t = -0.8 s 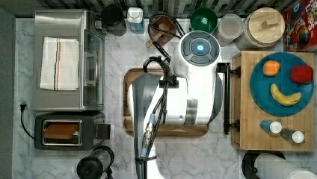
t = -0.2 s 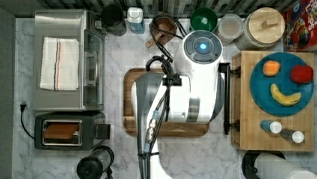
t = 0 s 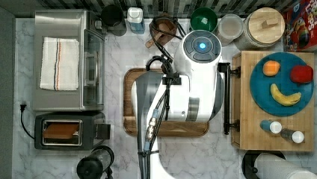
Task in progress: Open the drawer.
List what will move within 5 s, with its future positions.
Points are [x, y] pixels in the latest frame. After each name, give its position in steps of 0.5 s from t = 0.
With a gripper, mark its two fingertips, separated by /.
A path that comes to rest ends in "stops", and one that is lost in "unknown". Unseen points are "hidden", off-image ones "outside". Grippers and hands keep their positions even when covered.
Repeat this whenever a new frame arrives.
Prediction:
gripper: [190, 89]/[171, 72] [202, 84]/[179, 73] [221, 88]/[198, 83] [242, 84]/[218, 81] [245, 87]/[222, 84] [243, 85]/[221, 82] [238, 84]/[217, 81] [232, 92]/[212, 88] [231, 92]/[211, 89] [231, 92]/[211, 90] [229, 94]/[209, 91]

